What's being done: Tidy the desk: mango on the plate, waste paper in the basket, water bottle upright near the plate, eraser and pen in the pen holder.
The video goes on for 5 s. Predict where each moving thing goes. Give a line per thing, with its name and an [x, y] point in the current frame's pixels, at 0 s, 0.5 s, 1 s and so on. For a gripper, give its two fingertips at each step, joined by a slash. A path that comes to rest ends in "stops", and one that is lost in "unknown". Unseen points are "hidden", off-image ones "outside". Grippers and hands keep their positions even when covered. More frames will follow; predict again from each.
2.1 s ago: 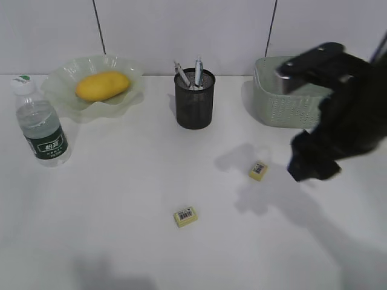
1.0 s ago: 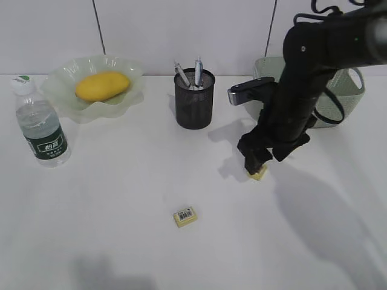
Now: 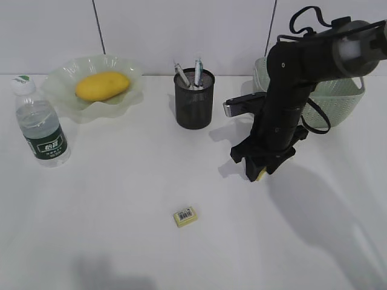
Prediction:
yellow eraser: [260, 172] [251, 133] [219, 74] hidden hidden hidden hidden hidden hidden hidden hidden
robot's left gripper: outside outside outside outside outside outside outside outside outside [62, 116]/[81, 132] [131, 153]/[149, 172]
robot's right gripper: [252, 176]/[267, 170] [253, 153]/[269, 147] [208, 55]/[225, 52] [188, 78]/[203, 75] [183, 73]/[212, 67] [197, 28]/[228, 22] [244, 71]/[279, 54] [369, 203]/outside outside outside outside

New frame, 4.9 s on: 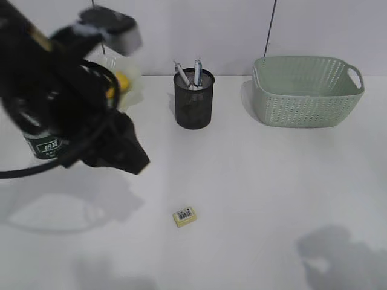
yellow eraser: [185, 216] [185, 216] [185, 216] [185, 219] [184, 216] [184, 213] [190, 179] [182, 60] [178, 49] [184, 72] hidden
robot's left gripper: [124, 147]/[141, 165] [157, 181]/[174, 205] [170, 190]/[185, 214] [176, 199]/[192, 222] [179, 207]/[189, 223] [177, 214]/[183, 224] [186, 173]/[193, 182] [184, 55]/[194, 60] [176, 45]/[185, 46] [183, 69]/[192, 70] [183, 72]/[201, 73]

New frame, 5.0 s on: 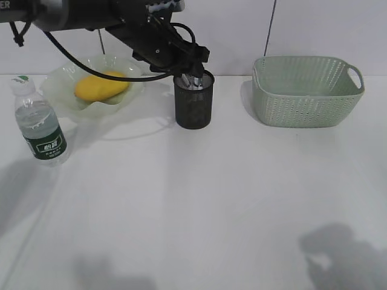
robot's left gripper: [183, 72]/[201, 73] [177, 51]/[197, 51] [142, 26]/[165, 26] [27, 53]/[53, 62] outside stops

